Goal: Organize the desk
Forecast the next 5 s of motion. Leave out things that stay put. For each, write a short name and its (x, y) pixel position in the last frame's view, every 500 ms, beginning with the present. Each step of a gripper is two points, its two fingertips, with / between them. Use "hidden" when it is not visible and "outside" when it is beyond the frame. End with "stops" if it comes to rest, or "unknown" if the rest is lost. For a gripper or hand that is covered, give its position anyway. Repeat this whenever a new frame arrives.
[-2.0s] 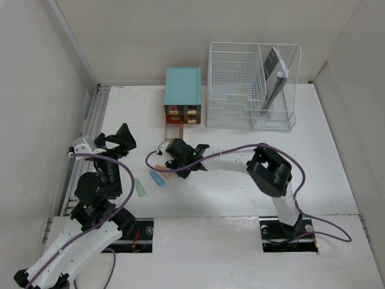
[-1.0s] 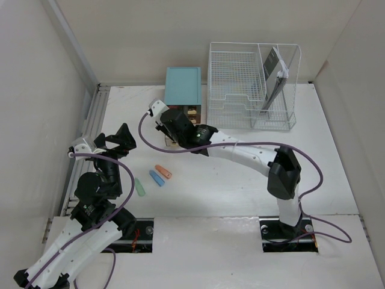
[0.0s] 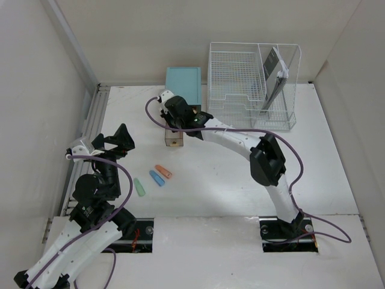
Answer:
small clear drawer: (174, 134) (174, 134) (174, 134) (174, 134) (174, 134) (174, 134) (174, 126) (174, 121) stops
robot's right gripper: (171, 123)/(172, 122) (173, 128)/(174, 128) (174, 130)/(177, 128) (176, 134)/(176, 134) (174, 138)/(174, 138) (174, 148)/(174, 148) (178, 139)/(178, 139) (179, 129)/(179, 129) (179, 120)/(179, 120) stops

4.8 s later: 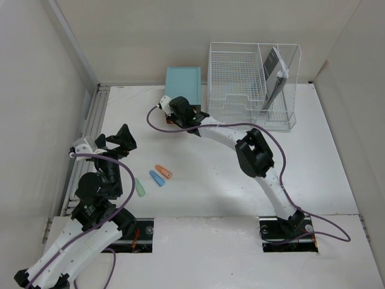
small clear drawer: hidden hidden (192, 119) hidden hidden hidden hidden hidden hidden hidden (191, 131)
robot's left gripper: (103, 133)/(125, 124) (103, 134)/(124, 125) (154, 120)/(168, 119) (181, 122)/(193, 123) (187, 125)/(198, 127) (189, 118)/(200, 119) (187, 121)/(198, 122) (185, 119)/(196, 120) (188, 120)/(195, 120) (187, 124)/(194, 124) (187, 138)/(195, 138)
robot's right gripper: (180, 117)/(180, 117) (185, 131)/(188, 126) (210, 87)/(229, 74) (260, 64)/(273, 61) (255, 68)/(268, 65) (252, 70)/(266, 66) (252, 70)/(265, 66) stops

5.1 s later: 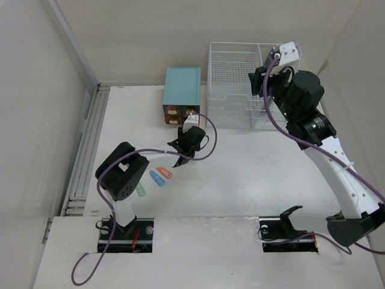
robot's left gripper: (187, 140)/(194, 141) (187, 146)/(197, 147) (188, 139)/(209, 141) (111, 125)/(136, 114) (86, 142)/(106, 128) (89, 141)/(110, 129) stops
robot's right gripper: (250, 72)/(264, 67) (249, 72)/(263, 68) (244, 77)/(263, 69) (199, 113)/(209, 100) (166, 168)/(172, 156) (159, 168)/(166, 157) (157, 174)/(164, 163) (158, 173)/(164, 163) (159, 174)/(165, 165) (161, 172)/(163, 168) (164, 149)/(166, 145)

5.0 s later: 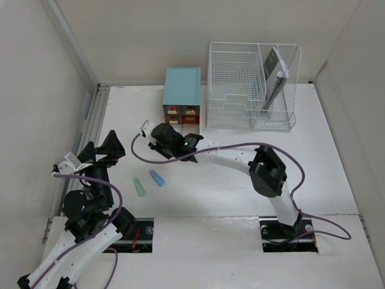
robot's left gripper: (91, 141)/(112, 130) (94, 139)/(116, 129) (100, 137)/(123, 128) stops
robot's right gripper: (164, 149)/(166, 145) (186, 113)/(190, 109) (184, 126)/(187, 122) (183, 130)/(188, 123) (160, 152)/(163, 146) (158, 173)/(162, 166) (154, 183)/(158, 176) (155, 183)/(159, 175) (159, 174)/(161, 170) (169, 134)/(172, 130) (184, 125)/(187, 121)

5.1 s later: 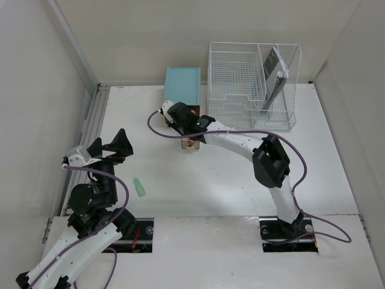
robot's left gripper: (99, 137)/(122, 128) (100, 137)/(123, 128) (101, 136)/(124, 128) (97, 135)/(120, 129) (99, 135)/(121, 133) (100, 135)/(123, 135) stops
robot's right gripper: (184, 127)/(187, 124) (186, 132)/(193, 123) (163, 146)/(168, 138) (143, 188)/(147, 179) (141, 191)/(145, 182) (137, 190)/(141, 181) (137, 190)/(143, 182) (135, 195)/(140, 188) (138, 190)/(141, 186) (159, 153)/(162, 149) (176, 129)/(180, 125)

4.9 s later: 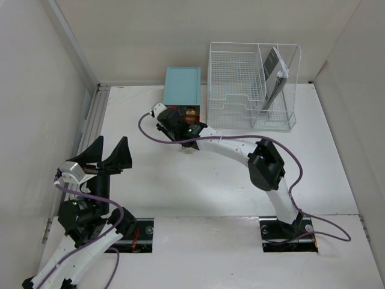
robot's right gripper: (172, 131)/(175, 128) (184, 126)/(188, 123) (189, 127)/(193, 123) (188, 130)/(194, 124) (183, 134)/(183, 133) (189, 150)/(189, 150) (190, 152)/(190, 152) (191, 143)/(191, 143) (192, 130)/(192, 130) (194, 125)/(194, 125) (195, 125)/(195, 125)

